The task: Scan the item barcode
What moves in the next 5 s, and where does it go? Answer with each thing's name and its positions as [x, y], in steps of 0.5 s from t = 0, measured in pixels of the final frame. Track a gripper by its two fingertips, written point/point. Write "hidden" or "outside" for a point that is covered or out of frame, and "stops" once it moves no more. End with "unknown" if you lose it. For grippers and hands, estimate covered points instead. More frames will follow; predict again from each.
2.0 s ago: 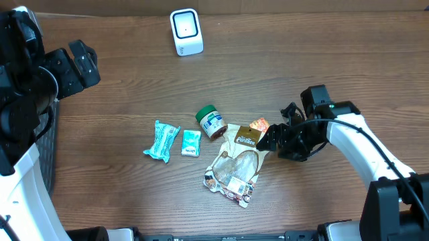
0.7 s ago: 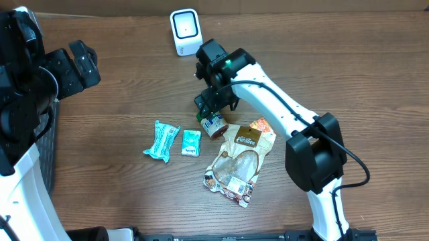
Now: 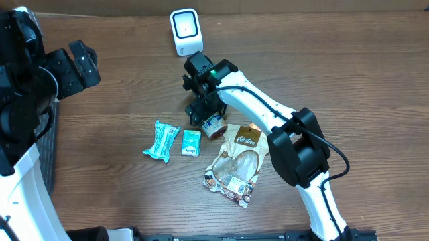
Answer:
green-lidded jar: [212, 122] [210, 122] [200, 119] [190, 116] [191, 117] [191, 119] [190, 123] [188, 132] stops
small teal tissue pack: [191, 143] [191, 143] [187, 143] [186, 144] [186, 144] [186, 144] [185, 146] [182, 152] stops
robot's right gripper: [197, 122]/[217, 104] [197, 116]/[209, 106] [181, 104]/[189, 96] [185, 104]/[196, 94] [181, 102]/[197, 91] [189, 96]/[206, 89] [200, 111]/[216, 105] [202, 116]/[221, 109] [179, 121]/[199, 100] [174, 133]/[190, 110] [175, 136]/[187, 116]

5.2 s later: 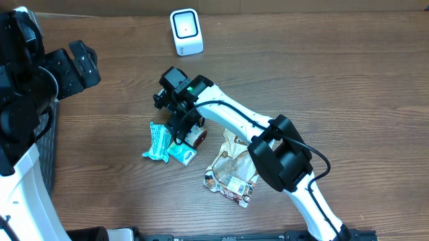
green-lidded jar: [190, 133] [188, 131] [183, 128] [177, 126] [186, 108] [175, 102] [170, 102] [177, 105] [193, 102] [208, 107] [211, 105]
robot's right gripper: [175, 134]/[186, 117] [174, 130]/[183, 116] [169, 131]/[178, 118] [161, 126]/[166, 114] [172, 106]/[173, 95] [163, 103]/[164, 88] [158, 105]/[157, 88] [170, 112]/[164, 96] [186, 107]/[180, 91] [202, 112]/[195, 96] [206, 116]/[197, 97]

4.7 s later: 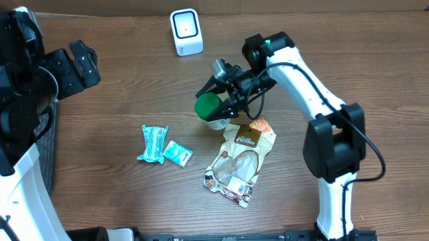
green-lidded jar: [212, 111] [208, 98] [202, 90] [200, 99] [202, 104] [207, 103] stops
robot's right gripper: [206, 117]/[198, 99] [205, 110]/[196, 90] [195, 96]/[188, 78] [195, 105]/[189, 89] [196, 106]/[190, 92] [202, 103]/[197, 88] [201, 103]/[194, 86] [209, 101]/[201, 78] [248, 49]/[243, 42] [249, 62]/[265, 68] [239, 68]/[269, 63]

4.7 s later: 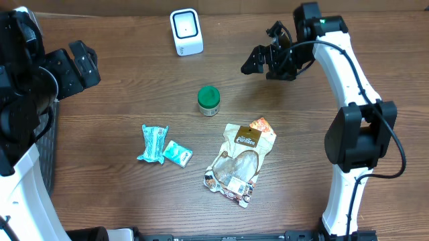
robot's right gripper: [245, 72]/[268, 76] [223, 79]/[253, 67] [209, 70]/[236, 59] [201, 82]/[223, 74] [201, 89]/[223, 82] [199, 102]/[218, 90] [203, 108]/[217, 93] [201, 99]/[215, 94] [195, 99]/[220, 103] [195, 101]/[218, 82] [199, 108]/[215, 84]

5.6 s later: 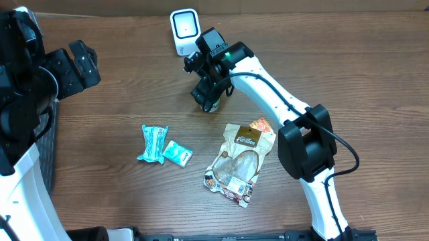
green-lidded jar: [209, 97] [209, 97] [206, 99] [202, 102] [223, 78] [243, 54] hidden hidden hidden [184, 17] [184, 13]
robot's right gripper: [200, 102]/[216, 81] [203, 105]/[216, 88] [204, 103]/[215, 90] [196, 104]/[209, 96] [223, 64]/[234, 57] [245, 69]/[252, 53] [226, 65]/[239, 48] [195, 33]/[208, 16] [182, 3]/outside [187, 27]/[186, 11] [188, 21]/[187, 6]

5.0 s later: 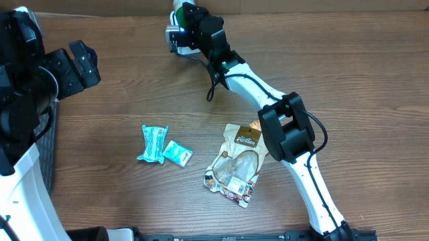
green-lidded jar: [184, 13] [185, 13] [253, 24] [307, 79] [311, 105] [321, 107] [320, 108] stops
robot's right gripper: [188, 21]/[187, 6] [188, 23]/[190, 5] [249, 41]/[267, 22] [299, 81]/[316, 75] [303, 105]/[320, 102] [313, 104]/[332, 103] [311, 111]/[330, 111] [305, 113]/[335, 113] [294, 83]/[322, 93] [261, 130]/[282, 135] [256, 158]/[271, 163]

